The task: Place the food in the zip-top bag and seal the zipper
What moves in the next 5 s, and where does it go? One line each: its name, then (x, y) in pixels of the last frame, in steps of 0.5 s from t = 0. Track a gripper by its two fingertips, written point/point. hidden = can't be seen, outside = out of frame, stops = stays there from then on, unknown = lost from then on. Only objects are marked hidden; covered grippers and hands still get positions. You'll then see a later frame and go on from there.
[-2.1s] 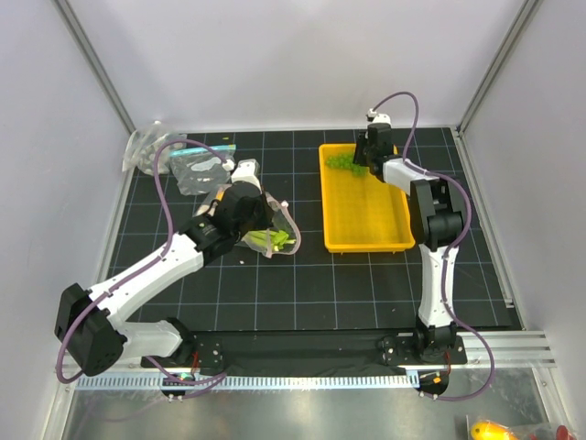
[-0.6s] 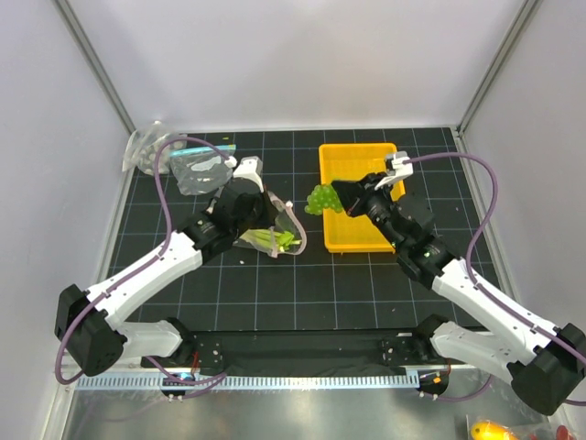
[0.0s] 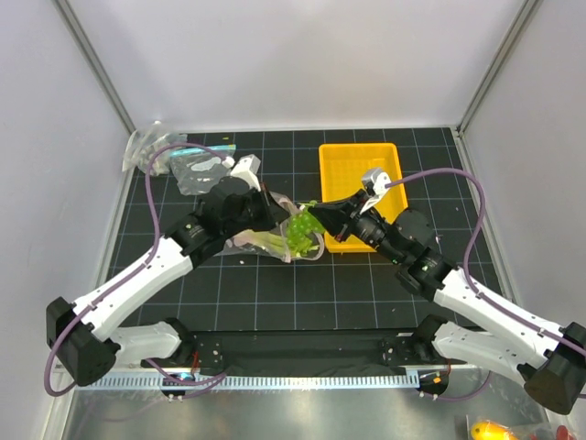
green grape bunch: (303, 230) (296, 236) (289, 243) (280, 248) (277, 248) (275, 246) (290, 256) (290, 254) (283, 255) (274, 257) (264, 256)
clear zip-top bag with pink zipper: (272, 230) (291, 244) (291, 241) (289, 242) (289, 241) (288, 240) (312, 245) (311, 244) (307, 246) (298, 252) (293, 250)
green celery stalk: (270, 242) (294, 259) (292, 259) (293, 258) (293, 258) (293, 254) (315, 254) (314, 256) (309, 256) (305, 259) (295, 259)
yellow toy fruit: hidden (281, 241) (281, 237) (294, 237) (293, 236) (290, 234) hidden (309, 237) hidden hidden hidden
robot's left gripper: (288, 213)/(288, 213) (283, 209)/(283, 209) (284, 208)/(284, 208) (264, 206)/(264, 206) (264, 206)/(264, 206) (271, 208)/(271, 208) (322, 242)/(341, 253) (285, 211)/(309, 222) (301, 222)/(305, 223) (298, 216)/(299, 216) (294, 215)/(295, 215)
robot's right gripper: (311, 206)/(312, 205) (299, 217)/(300, 216) (285, 228)/(300, 211) (303, 209)/(318, 197) (299, 208)/(315, 198) (310, 208)/(311, 208) (331, 197)/(332, 197) (331, 196)/(331, 196) (316, 202)/(318, 201) (294, 213)/(320, 202) (299, 212)/(314, 207)

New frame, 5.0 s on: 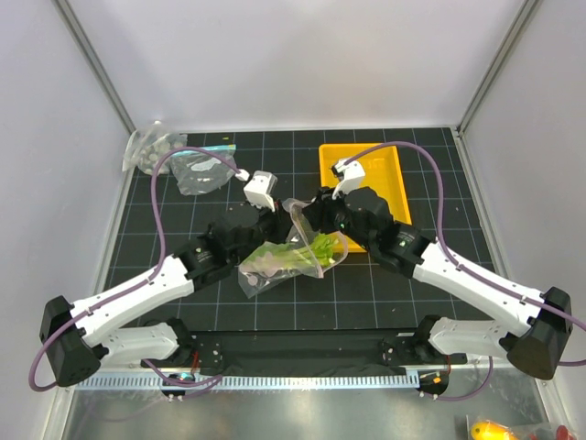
green grape bunch: (263, 256) (272, 252) (285, 255) (287, 268) (293, 280) (295, 285) (294, 289) (287, 292) stops
clear zip-top bag with pink zipper: (293, 250) (296, 249) (306, 252) (308, 269) (311, 287) (312, 290) (313, 294) (312, 286) (315, 286) (318, 288) (319, 290)
green celery stalk: (294, 258) (301, 258) (313, 259) (314, 273) (316, 290) (316, 294) (317, 297) (311, 289) (317, 288) (323, 289) (324, 290)
yellow toy fruit: hidden (275, 234) (277, 236) (286, 244) (292, 252) (289, 255) (288, 260) (273, 276) stops
robot's left gripper: (294, 215)/(295, 215) (265, 206)/(268, 206) (262, 200)/(287, 206) (285, 217)/(302, 242) (296, 232)/(306, 266) (302, 236)/(311, 269) (308, 256)/(310, 272) (314, 260)/(314, 260) (321, 260)/(321, 260) (322, 267)/(322, 267) (322, 267)/(322, 267)
robot's right gripper: (304, 210)/(313, 207) (325, 208)/(326, 208) (313, 218)/(313, 217) (311, 238)/(312, 238) (307, 250)/(307, 249) (300, 261)/(300, 261) (298, 265)/(298, 265) (304, 263)/(306, 244) (307, 265)/(309, 245) (307, 263)/(310, 241) (304, 253)/(305, 250)

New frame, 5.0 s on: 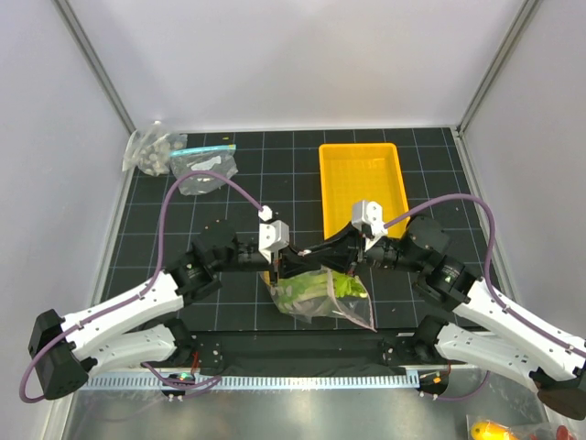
green grape bunch: (287, 293) (284, 292) (279, 287) (273, 284) (267, 282) (264, 280) (266, 277) (266, 277) (267, 277) (272, 275) (289, 252)
clear zip-top bag with pink zipper: (320, 291) (305, 280) (292, 271) (284, 267) (278, 264) (272, 259) (268, 253) (268, 253) (271, 254) (280, 253) (308, 232)
green celery stalk: (324, 291) (309, 280) (301, 272) (295, 268) (290, 266) (283, 259) (275, 241) (275, 241) (278, 243) (292, 244) (322, 234)
yellow toy fruit: (272, 276) (263, 282) (258, 282) (253, 281) (247, 279) (244, 281) (244, 291) (244, 291) (245, 290) (247, 282) (268, 249)
robot's left gripper: (321, 266)/(321, 266) (308, 247)/(308, 247) (290, 234)/(290, 234) (254, 209)/(254, 209) (250, 209)/(250, 209) (253, 209)/(253, 209) (263, 211)/(263, 211) (262, 211)/(262, 211) (267, 213)/(267, 213) (294, 206)/(294, 206) (327, 173)/(346, 181)
robot's right gripper: (304, 253)/(305, 250) (302, 245)/(303, 243) (302, 240)/(303, 237) (303, 229)/(305, 227) (328, 247)/(329, 245) (333, 262)/(345, 248) (339, 257)/(357, 244) (330, 258)/(351, 250) (333, 254)/(356, 248) (353, 240)/(378, 239) (365, 236)/(392, 238)

